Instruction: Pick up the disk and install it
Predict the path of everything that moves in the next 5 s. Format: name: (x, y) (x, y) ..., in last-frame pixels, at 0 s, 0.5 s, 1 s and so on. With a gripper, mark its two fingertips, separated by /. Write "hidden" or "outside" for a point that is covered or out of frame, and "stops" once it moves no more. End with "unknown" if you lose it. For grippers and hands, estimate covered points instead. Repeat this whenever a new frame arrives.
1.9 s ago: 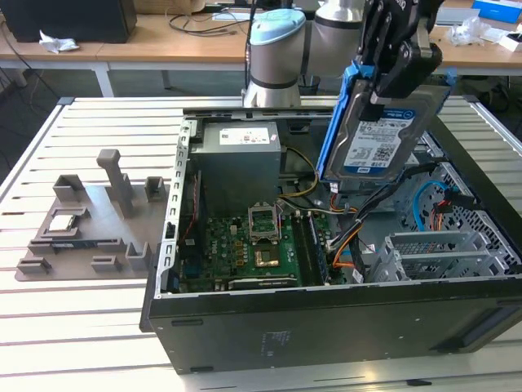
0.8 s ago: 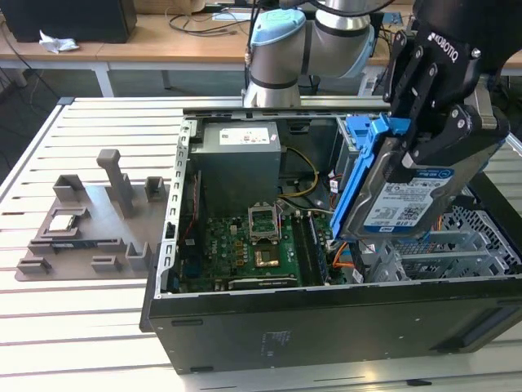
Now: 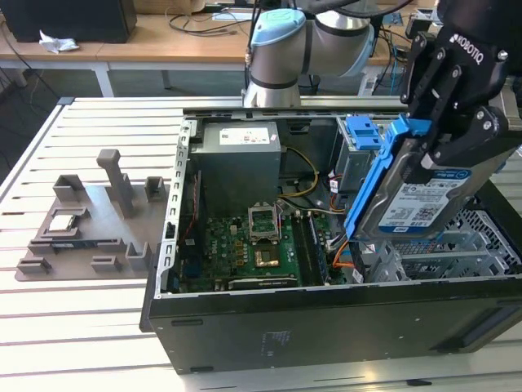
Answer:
hard drive in blue caddy: (436, 181) (449, 182) (463, 183) (476, 184) (481, 185) (483, 187) (486, 188) (484, 190) (482, 192) (480, 194) (476, 200)
black Robotiq gripper: (408, 170)/(415, 182) (425, 171)/(433, 183) (442, 171)/(451, 184) (460, 172)/(469, 184) (465, 173)/(474, 186) (468, 175)/(477, 187) (471, 176)/(480, 189) (470, 178)/(479, 191) (468, 181)/(477, 193) (467, 183)/(475, 195) (463, 189)/(472, 201)

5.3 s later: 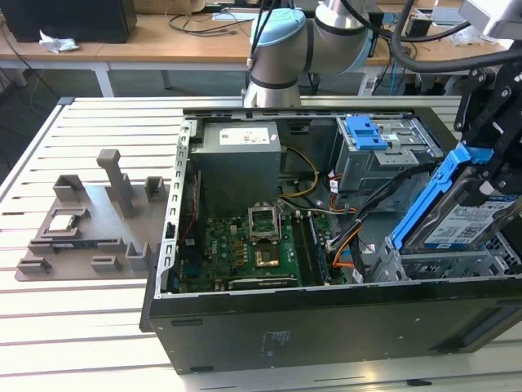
hard drive in blue caddy: (473, 203) (470, 208) (453, 226) (424, 257) stops
black Robotiq gripper: (460, 193)/(469, 205) (457, 197)/(466, 210) (453, 195)/(465, 213) (446, 188)/(463, 213) (448, 199)/(456, 211) (449, 202)/(456, 208) (451, 202)/(457, 206) (456, 198)/(462, 202) (465, 190)/(472, 195) (468, 186)/(474, 191) (470, 185)/(476, 190)

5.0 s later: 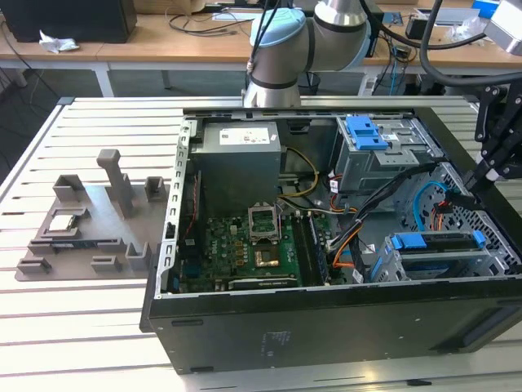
multicolored power cable with black plug: (450, 208) (450, 208) (450, 208) (450, 208) (450, 208) (450, 208) (450, 208) (449, 209) (448, 211) (448, 215) (447, 219)
black Robotiq gripper: (470, 185)/(476, 190) (469, 184)/(477, 192) (466, 178)/(481, 197) (465, 179)/(481, 199) (463, 182)/(478, 202) (457, 187)/(471, 206) (453, 192)/(466, 209) (456, 198)/(465, 207) (457, 205)/(464, 211) (457, 212)/(463, 219) (456, 220)/(462, 226)

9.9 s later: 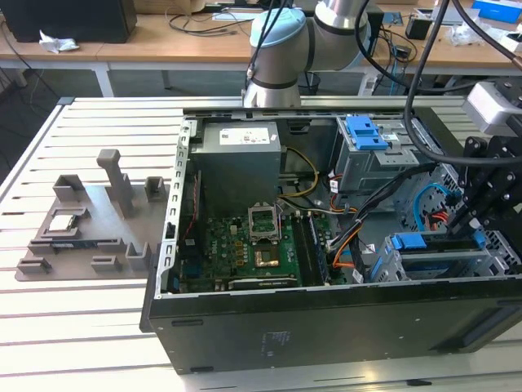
black Robotiq gripper: (452, 229)/(458, 235) (451, 229)/(458, 236) (451, 230)/(458, 237) (450, 232)/(456, 238) (450, 233)/(456, 239) (449, 234)/(456, 240) (453, 225)/(462, 235) (465, 209)/(475, 218) (468, 200)/(480, 213) (469, 193)/(483, 210) (470, 186)/(486, 208)

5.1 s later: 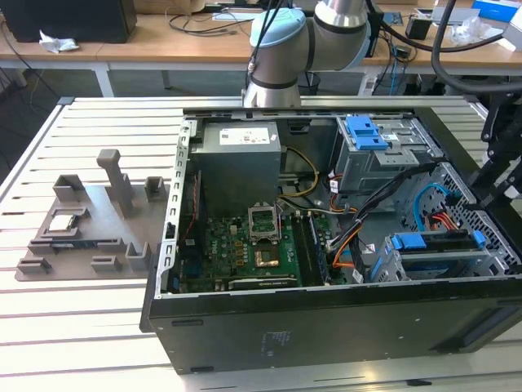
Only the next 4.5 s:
blue SATA data cable: (431, 201) (431, 201) (431, 202) (431, 203) (431, 212) (429, 216) stops
black Robotiq gripper: (471, 185)/(486, 207) (463, 190)/(478, 210) (455, 196)/(470, 212) (448, 202)/(462, 215) (449, 220)/(456, 226) (443, 229)/(450, 235) stops

